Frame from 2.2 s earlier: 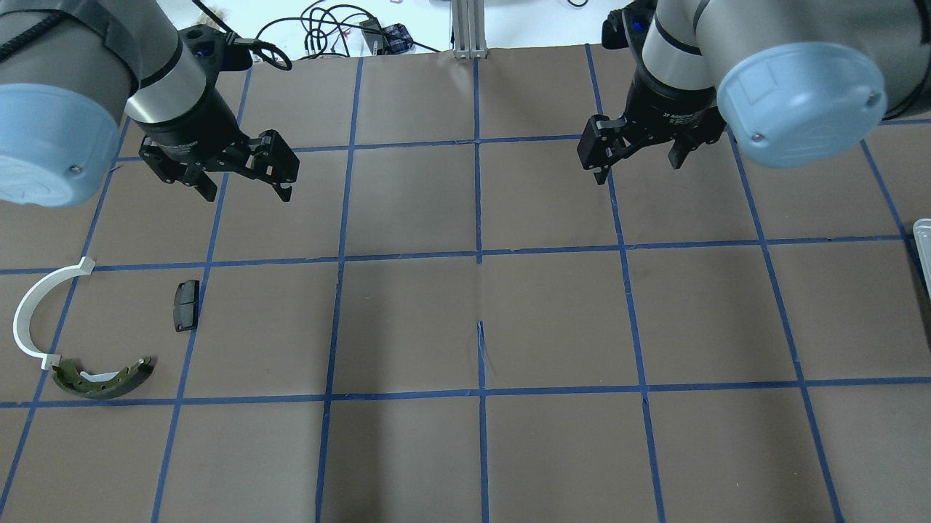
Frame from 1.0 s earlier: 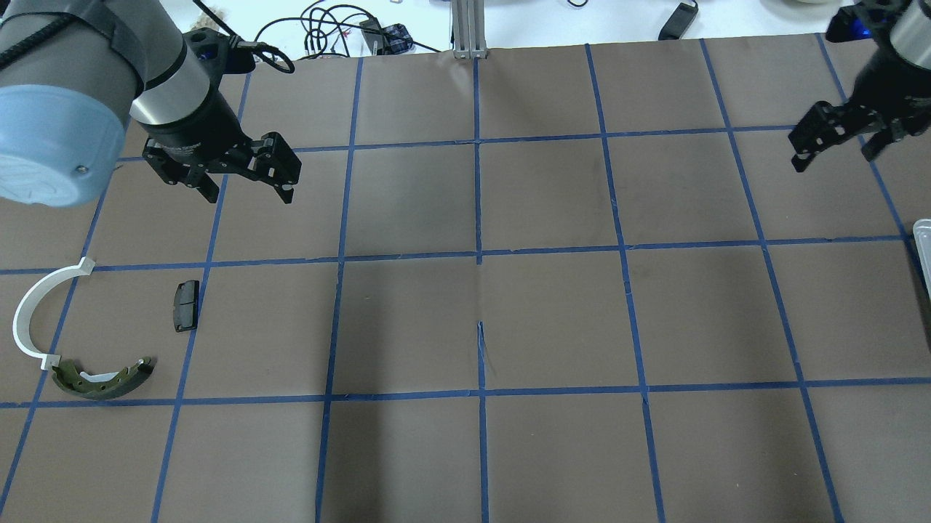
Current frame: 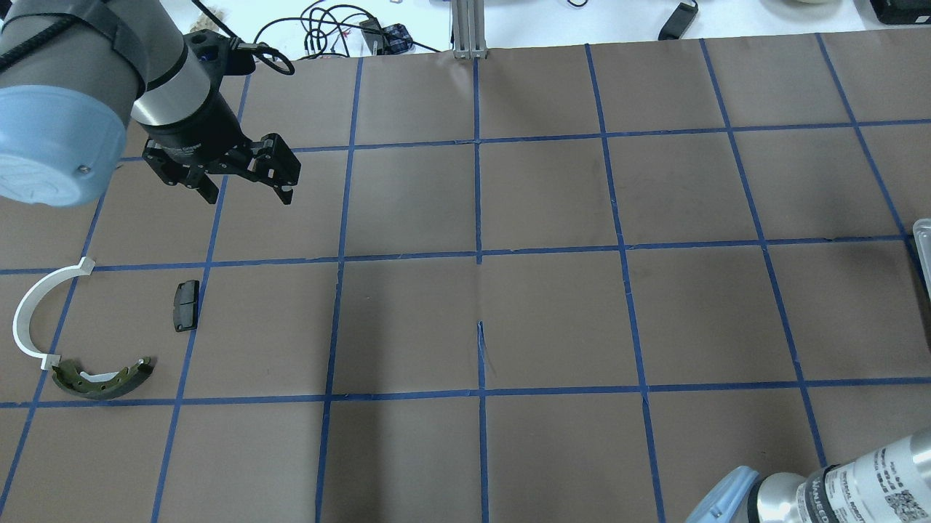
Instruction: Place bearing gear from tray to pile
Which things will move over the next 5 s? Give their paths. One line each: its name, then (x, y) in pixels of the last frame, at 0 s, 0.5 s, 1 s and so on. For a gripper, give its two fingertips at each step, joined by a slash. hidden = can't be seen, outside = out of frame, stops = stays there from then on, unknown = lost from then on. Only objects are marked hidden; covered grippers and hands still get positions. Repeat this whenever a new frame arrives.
robot's left gripper: (219, 198)/(287, 198) (218, 197)/(286, 197) (220, 196)/(288, 196) (221, 195)/(289, 195) (222, 195)/(290, 195) (223, 195)/(290, 195) (223, 196)/(290, 196) (223, 194)/(290, 194) (221, 198)/(289, 197) (223, 200)/(290, 199) (238, 211)/(302, 208)
robot's right gripper: outside outside outside outside outside outside (796, 223)/(809, 219) (574, 257)/(589, 256) (438, 297)/(452, 298) (431, 274)/(462, 275) (555, 220)/(610, 213)

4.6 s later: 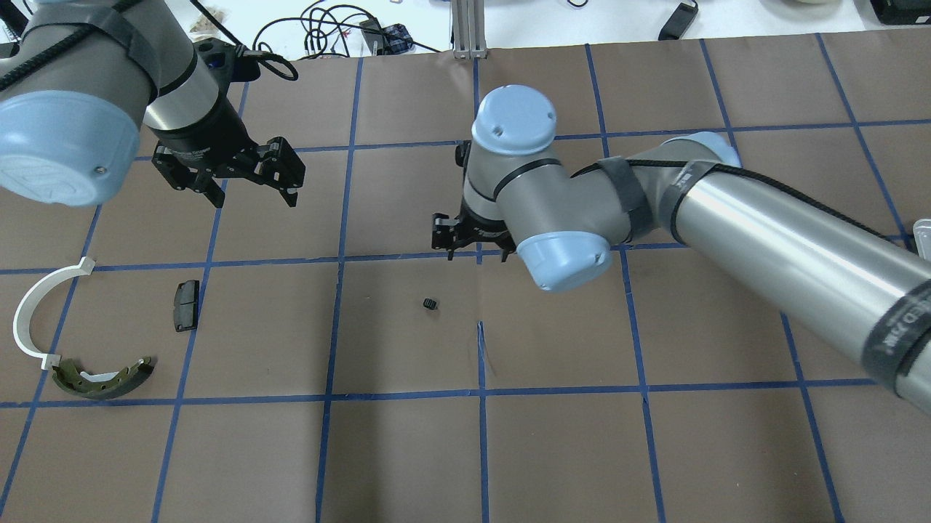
small black bearing gear: (431, 304) (431, 304) (431, 304) (434, 306) (436, 307) (436, 307) (436, 307) (431, 303) (418, 291) (343, 243) (219, 240)
robot's left gripper: (225, 202)/(292, 201) (251, 219)/(314, 215) (327, 247)/(384, 244) (376, 273)/(429, 271) (396, 295)/(447, 293) (403, 301)/(450, 299) (409, 304)/(448, 302) (422, 306)/(436, 305) (414, 292)/(428, 291) (339, 247)/(353, 246) (197, 230)/(211, 231)
robot's right gripper: (454, 256)/(499, 258) (611, 212)/(665, 201) (796, 220)/(840, 197) outside outside outside outside outside outside stops

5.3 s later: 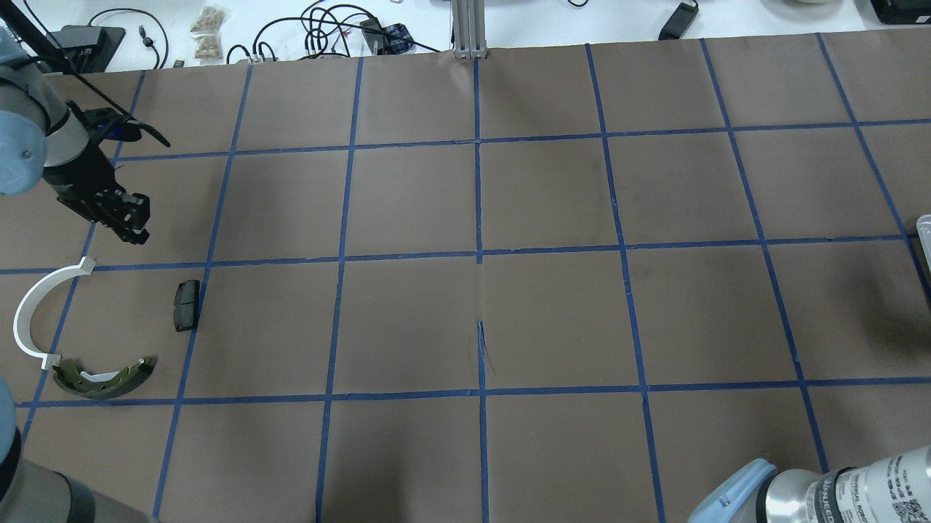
small black bearing gear: (137, 238) (115, 273) (128, 290) (144, 289) stops
small black bearing gear: hidden hidden hidden hidden hidden hidden (647, 279) (530, 292) (485, 292) (498, 285) (498, 285)
robot's left gripper: (132, 238)/(145, 240) (103, 271)/(115, 274) (118, 289)/(131, 292) (105, 284)/(139, 292) (96, 264)/(140, 275) (103, 228)/(150, 237) (142, 205)/(194, 210) (193, 195)/(246, 193) (236, 197)/(290, 193) (276, 198)/(329, 191) (349, 206)/(403, 201)
robot's right gripper: outside outside outside outside outside (843, 292)/(848, 291) (642, 280)/(648, 280) (497, 295)/(502, 296) (471, 295)/(480, 298) (505, 234)/(552, 242) (645, 167)/(710, 168)

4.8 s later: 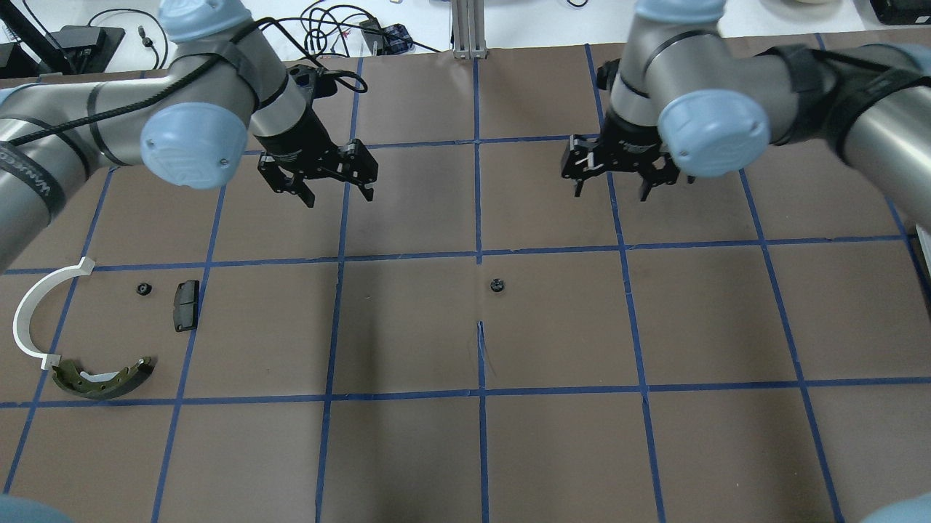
small black bearing gear: (498, 285) (498, 285) (498, 285) (498, 285) (498, 285) (499, 287) (490, 281) (409, 273) (300, 265) (192, 257) (141, 264)
robot's left gripper: (314, 202)/(368, 196) (388, 220)/(442, 217) (446, 243)/(498, 241) (463, 264)/(513, 265) (469, 281)/(513, 282) (478, 287)/(511, 288) (486, 286)/(499, 286) (428, 256)/(441, 257) (298, 231)/(311, 232) (185, 245)/(198, 245) (121, 271)/(134, 271)
robot's right gripper: (578, 192)/(638, 197) (708, 130)/(788, 128) (645, 100)/(728, 93) (629, 136)/(704, 130) (638, 157)/(711, 148) (642, 158)/(716, 147) (644, 155)/(720, 145) (648, 155)/(724, 144) (637, 158)/(712, 148) (637, 158)/(712, 152) (640, 159)/(717, 154)

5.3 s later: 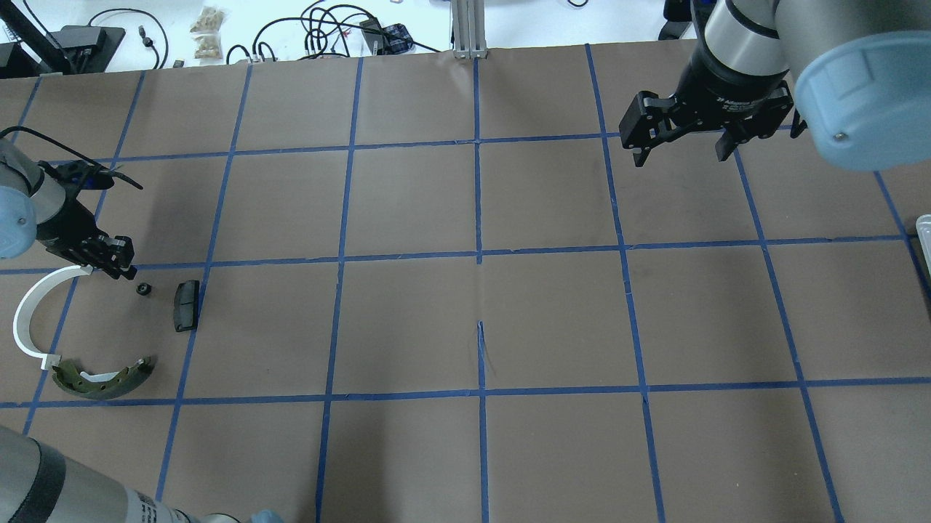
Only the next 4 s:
robot's left gripper: (119, 274)/(132, 274) (120, 282)/(131, 282) (117, 286)/(128, 286) (117, 290)/(132, 290) (90, 274)/(134, 275) (117, 220)/(170, 225) (191, 179)/(254, 183) (227, 192)/(293, 200) (209, 213)/(277, 219)

